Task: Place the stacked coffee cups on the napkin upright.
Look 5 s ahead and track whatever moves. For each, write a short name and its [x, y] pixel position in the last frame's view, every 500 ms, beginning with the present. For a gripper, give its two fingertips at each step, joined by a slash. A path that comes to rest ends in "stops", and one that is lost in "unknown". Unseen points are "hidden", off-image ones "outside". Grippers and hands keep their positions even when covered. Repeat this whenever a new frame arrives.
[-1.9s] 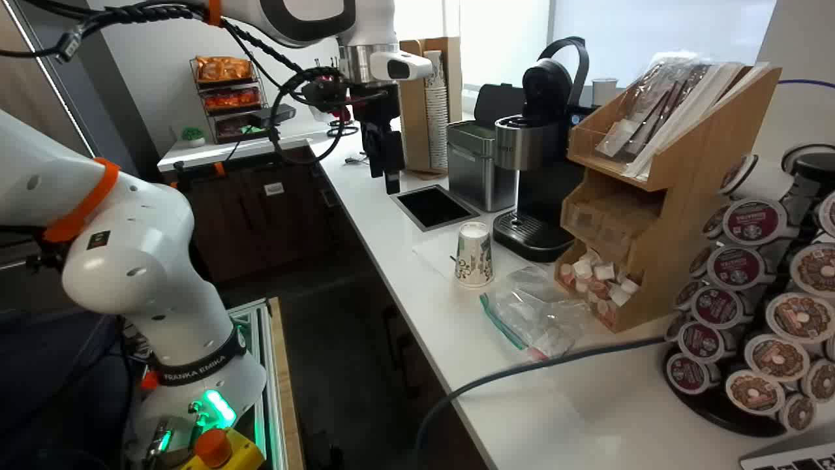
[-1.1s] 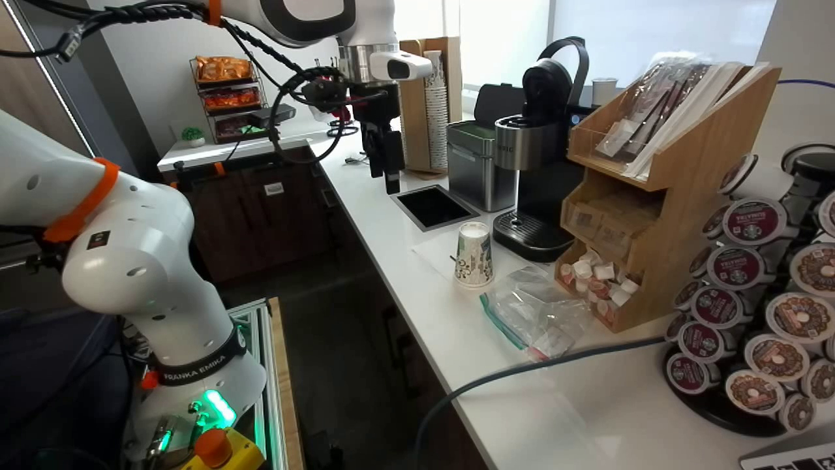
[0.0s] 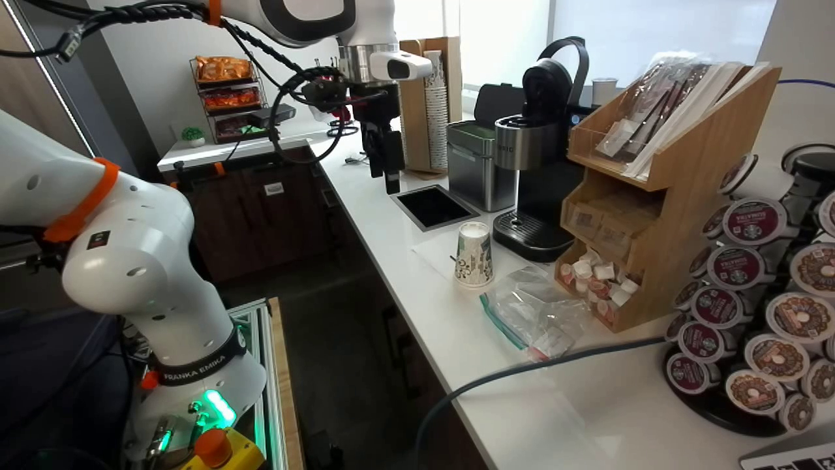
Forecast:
gripper: [394, 194]/[378, 179] [394, 194]/[378, 179] [396, 208]/[386, 188] [396, 207]/[386, 188] [424, 227]/[427, 198] [494, 226]/[495, 194] [515, 223]/[515, 192] [515, 223]/[515, 192] [515, 222]/[515, 191] [523, 221]/[520, 191] [550, 209]/[539, 182]

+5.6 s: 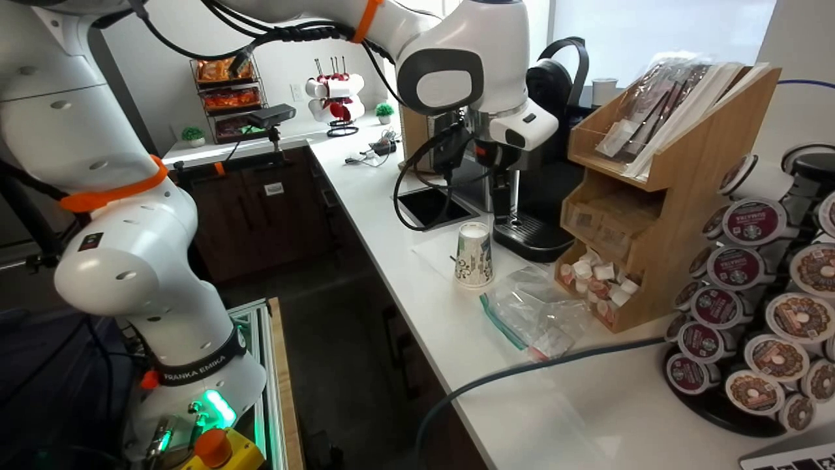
gripper: [502, 223]/[497, 193] [493, 242]/[492, 211] [491, 251]/[493, 220] [485, 252]/[489, 223] [486, 251]/[490, 223] [481, 255]/[486, 228] [476, 252]/[479, 233] [472, 242]/[478, 226] [465, 229]/[472, 219] [474, 232]/[480, 223] [480, 239]/[486, 232]

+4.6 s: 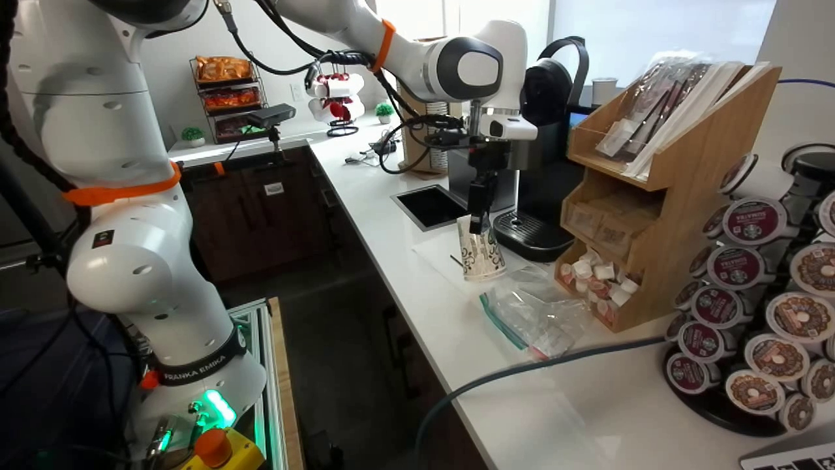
stacked patterned paper cups: [480, 249] [485, 256] [485, 259] [467, 261] stops
gripper: [476, 234]/[483, 225] [481, 240]/[487, 232] [481, 241]/[486, 234] [480, 239]/[486, 230] [491, 234]/[494, 220] [492, 231]/[484, 208] [478, 237]/[465, 212] [478, 239]/[464, 213] [481, 248]/[460, 224] [485, 258]/[458, 234] [481, 255]/[465, 241]

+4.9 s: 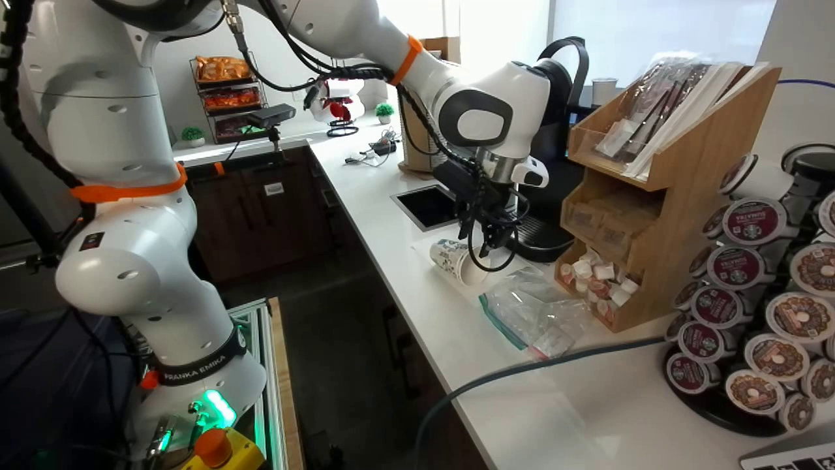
stacked patterned paper cups: [462, 261] [458, 259] [462, 257] [471, 257] [481, 263] stops
gripper: [483, 257]/[462, 240] [478, 247]/[473, 243] [481, 243]/[478, 240] [482, 230]/[478, 227] [475, 217]/[472, 214] [477, 215]/[469, 210] [506, 234]/[476, 219] [528, 244]/[485, 230] [537, 241]/[492, 234] [533, 246]/[490, 241] [521, 254]/[490, 250]

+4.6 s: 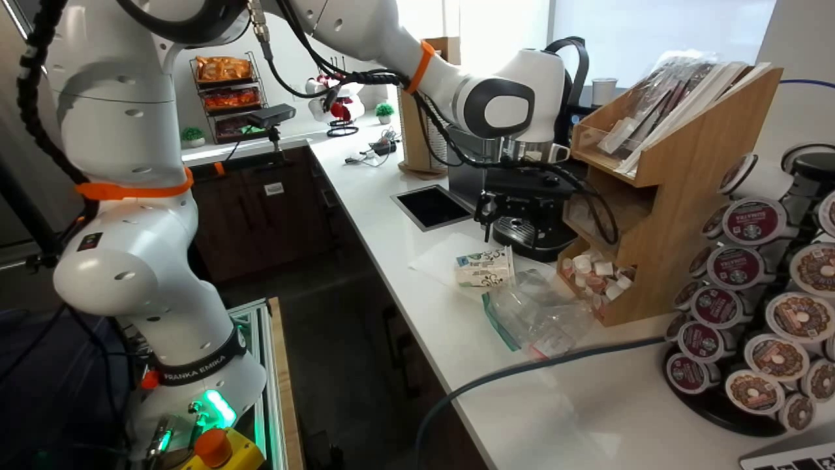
stacked patterned paper cups: [485, 268] [480, 270] [475, 272] [474, 265] [477, 244] [490, 235] [498, 230] [493, 237] [491, 245] [493, 251] [495, 251]
white napkin: [461, 266] [455, 268] [446, 273] [436, 283] stops
gripper: [532, 248]/[489, 242] [517, 255]/[491, 251] [498, 252]/[492, 251] [494, 243]/[493, 243] [493, 214]/[492, 214] [502, 204]/[501, 204] [505, 199]/[504, 199] [496, 205]/[495, 205] [494, 212]/[493, 212] [495, 220]/[495, 220] [499, 218]/[499, 218]

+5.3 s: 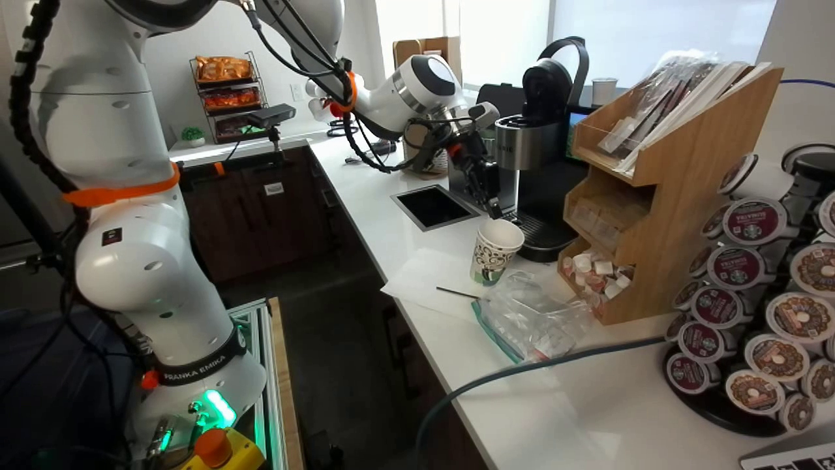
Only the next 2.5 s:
gripper: [500, 218]/[499, 218] [502, 219]/[500, 221] [507, 209]/[494, 219] [501, 194]/[485, 205] [485, 189]/[469, 193] [473, 194]/[455, 192]

